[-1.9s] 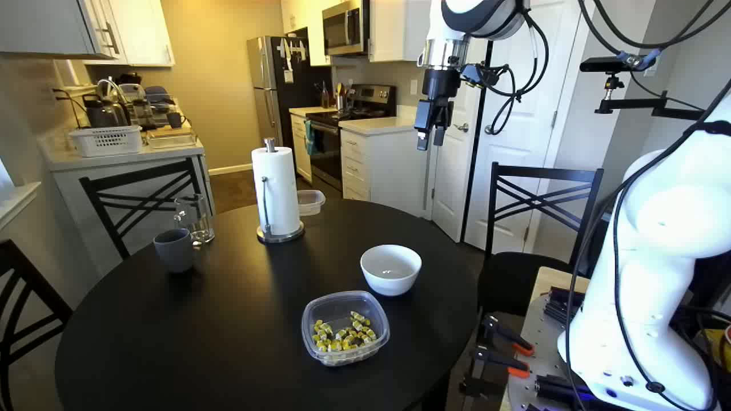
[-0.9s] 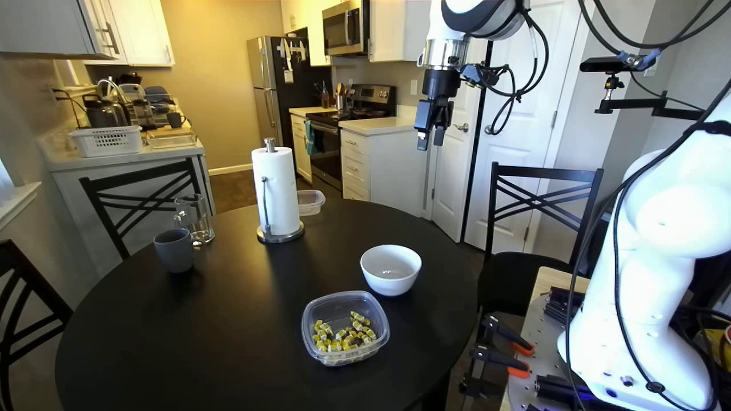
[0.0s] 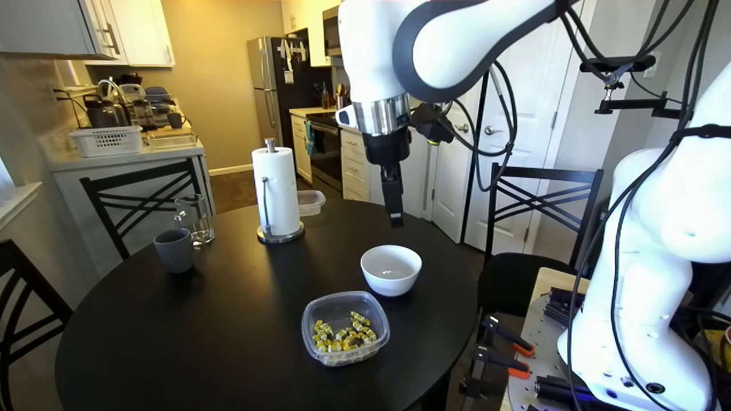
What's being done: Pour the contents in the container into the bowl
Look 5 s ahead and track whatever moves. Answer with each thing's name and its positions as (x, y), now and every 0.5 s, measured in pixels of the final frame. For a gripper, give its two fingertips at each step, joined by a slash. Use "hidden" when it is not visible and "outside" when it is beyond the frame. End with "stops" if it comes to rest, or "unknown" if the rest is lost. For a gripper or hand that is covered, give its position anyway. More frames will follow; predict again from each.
gripper: (396, 199)/(397, 224) (358, 203)/(360, 232) (357, 203)/(359, 232) (354, 237)/(357, 262) (341, 256)/(354, 275) (330, 258)/(341, 275) (326, 263)/(336, 280) (326, 266)/(336, 283) (322, 283)/(334, 302) (319, 287)/(331, 304) (336, 296)/(341, 303)

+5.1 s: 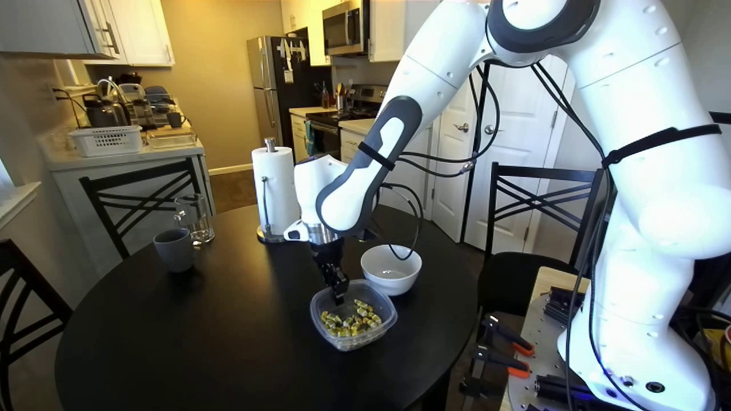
clear plastic container: (353, 315) (350, 316) (336, 307) (333, 285) (343, 251) (351, 226) (359, 211) (367, 212) (373, 214) stops
yellow wrapped candies: (352, 322) (350, 325) (337, 317) (333, 297) (342, 264) (350, 238) (358, 223) (365, 225) (372, 227) stops
gripper: (336, 299)/(340, 303) (331, 302)/(332, 303) (317, 289)/(318, 290) (317, 266)/(318, 267) (328, 231)/(328, 232) (340, 196)/(341, 198) (354, 190)/(354, 192) (366, 186)/(366, 188) stops

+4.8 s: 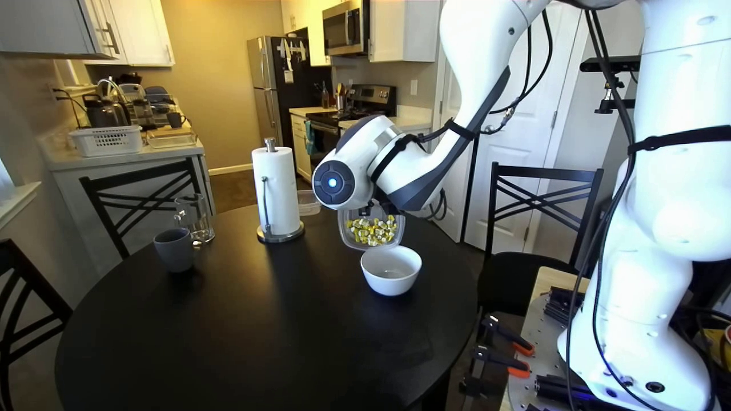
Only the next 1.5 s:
yellow wrapped candies: (372, 231) (378, 230) (385, 229) (386, 257)
gripper: (369, 189)/(369, 191) (373, 187)/(373, 188) (378, 184)/(378, 186) (381, 176)/(381, 178)

